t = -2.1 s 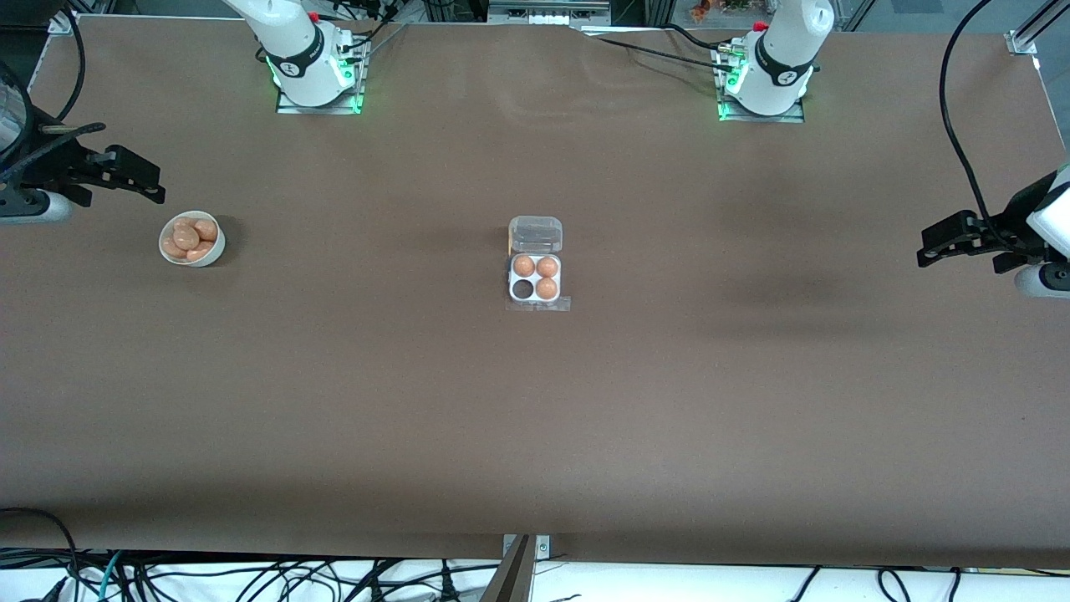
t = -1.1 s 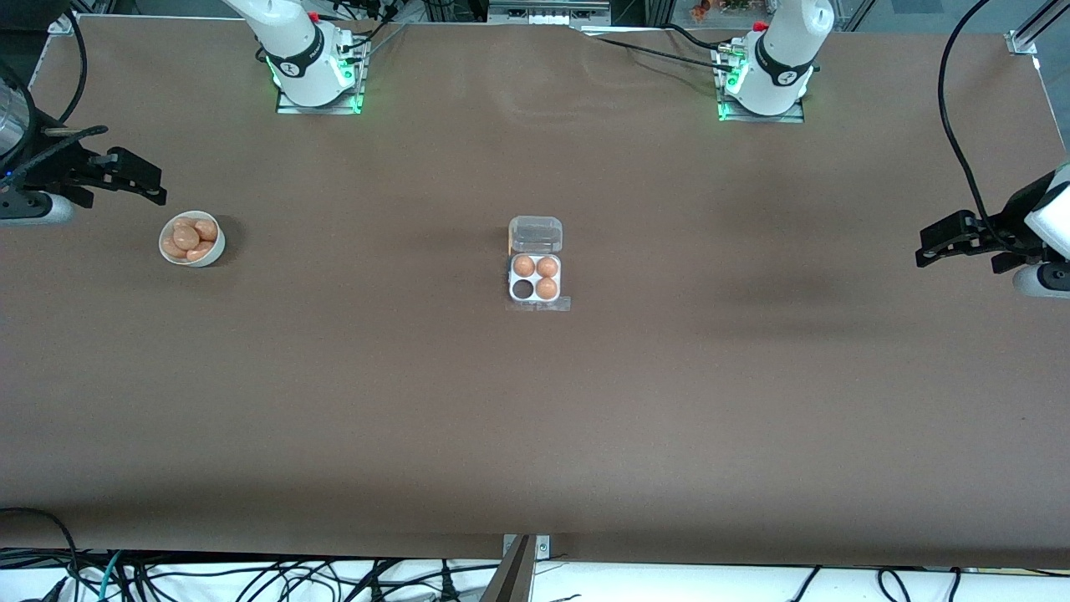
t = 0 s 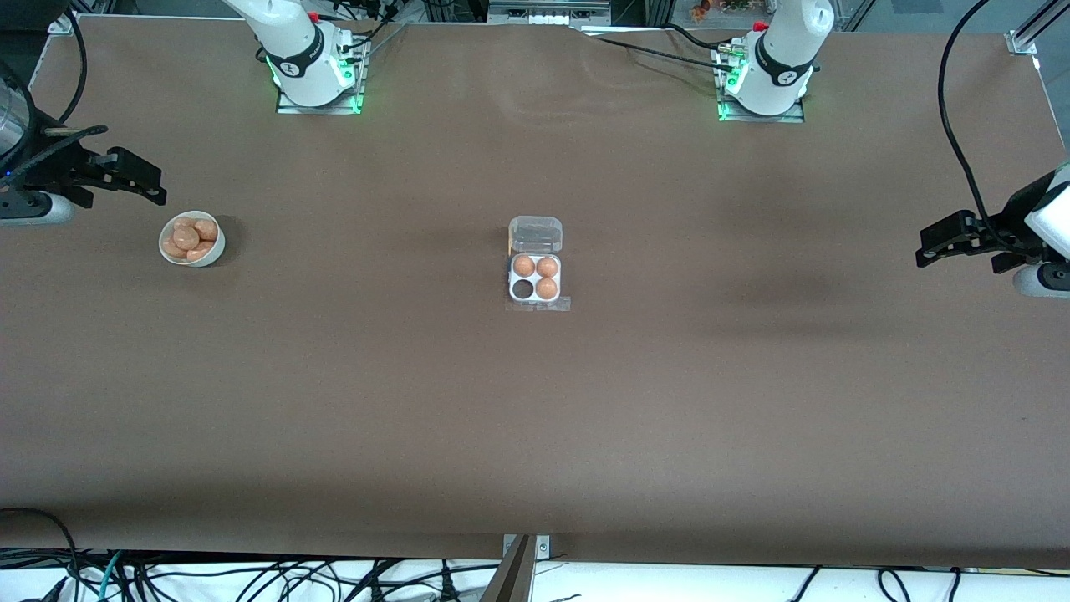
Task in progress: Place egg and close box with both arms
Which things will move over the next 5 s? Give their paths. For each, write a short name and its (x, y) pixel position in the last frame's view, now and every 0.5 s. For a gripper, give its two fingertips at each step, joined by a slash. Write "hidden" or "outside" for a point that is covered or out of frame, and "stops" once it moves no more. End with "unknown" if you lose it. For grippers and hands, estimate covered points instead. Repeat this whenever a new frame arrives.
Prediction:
robot's right gripper: (93, 201)/(160, 199) (93, 201)/(160, 199) (97, 208)/(163, 205) (144, 249)/(204, 246) (119, 261)/(170, 268) (139, 229)/(183, 232) (151, 237)/(194, 237) (164, 242)/(200, 239) (175, 244)/(197, 243) stops

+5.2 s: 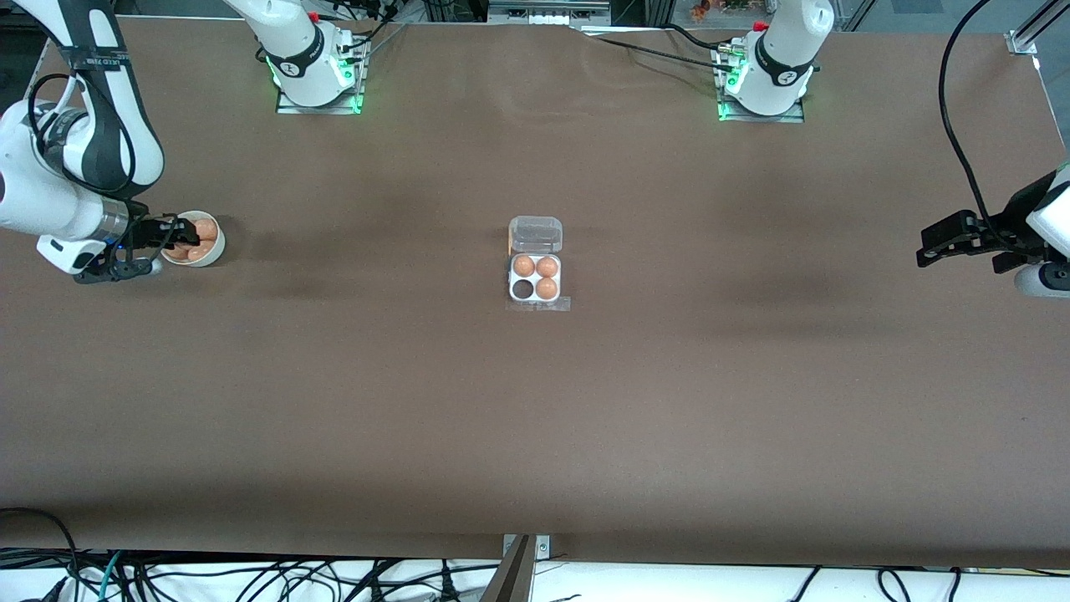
brown egg: (189, 234) (241, 253) (307, 281) (375, 295) (433, 303) (483, 304) (517, 291) stops
robot's right gripper: (174, 244)/(196, 241) (226, 264)/(249, 265) (297, 289)/(313, 297) (372, 300)/(384, 315) (429, 299)/(437, 319) (480, 302)/(486, 322) (513, 285)/(520, 305) (520, 278)/(526, 298) (521, 271)/(529, 293) (510, 269)/(525, 308) (415, 311)/(441, 339)

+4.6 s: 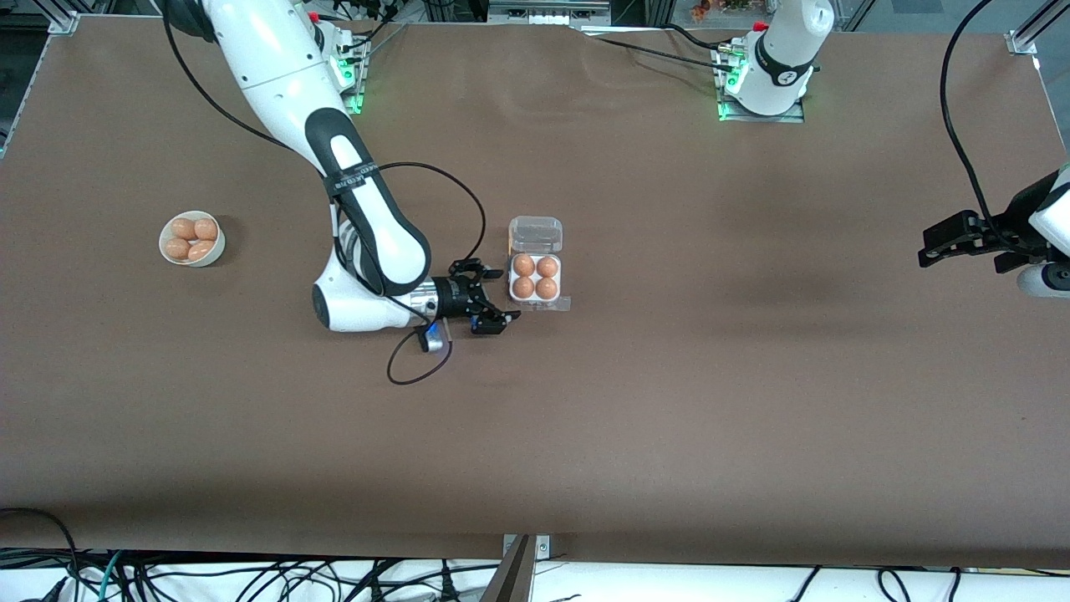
robot's left gripper: (924, 260)/(995, 264) (916, 260)/(986, 265) (840, 250)/(900, 257) (725, 235)/(764, 232) (626, 203)/(653, 202) (601, 189)/(610, 189) (561, 181)/(570, 180) (545, 188)/(551, 187) (534, 199)/(539, 198) (527, 206)/(532, 205) (526, 216)/(531, 215)
robot's right gripper: (501, 275)/(517, 312) (390, 317)/(421, 340) (244, 322)/(291, 325) (124, 241)/(185, 243) (75, 195)/(142, 199) (77, 211)/(147, 212) (84, 219)/(155, 220) stops

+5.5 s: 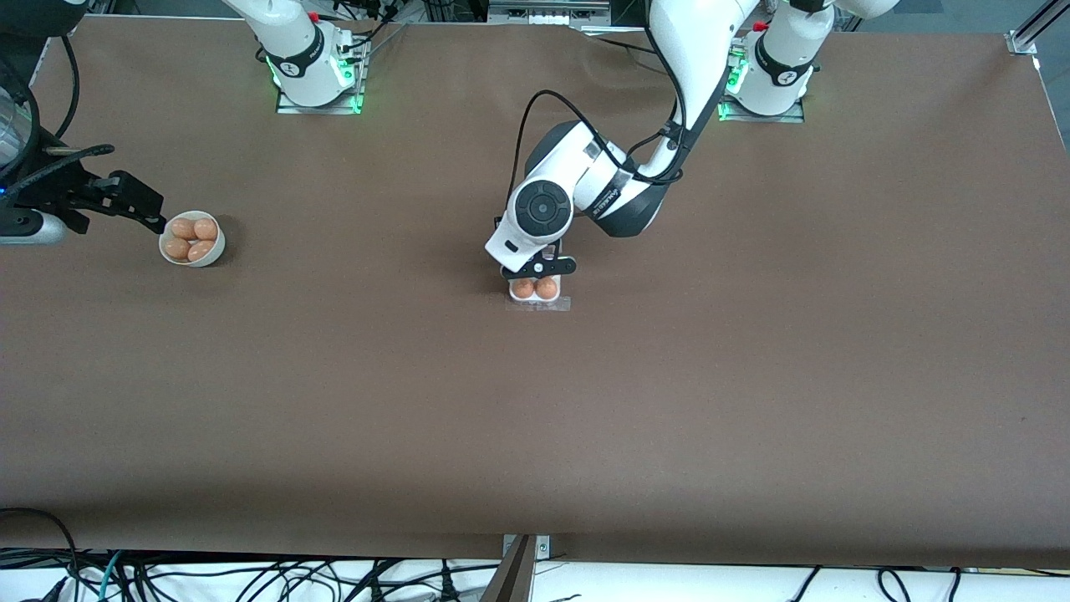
robot's left gripper: (525, 225)/(530, 224) (527, 239)/(533, 239) (535, 266)/(540, 266) (603, 298)/(630, 293) (726, 340)/(782, 319) (830, 329)/(898, 319) (925, 289)/(1000, 286) (910, 259)/(979, 259) (899, 262)/(966, 263) stops

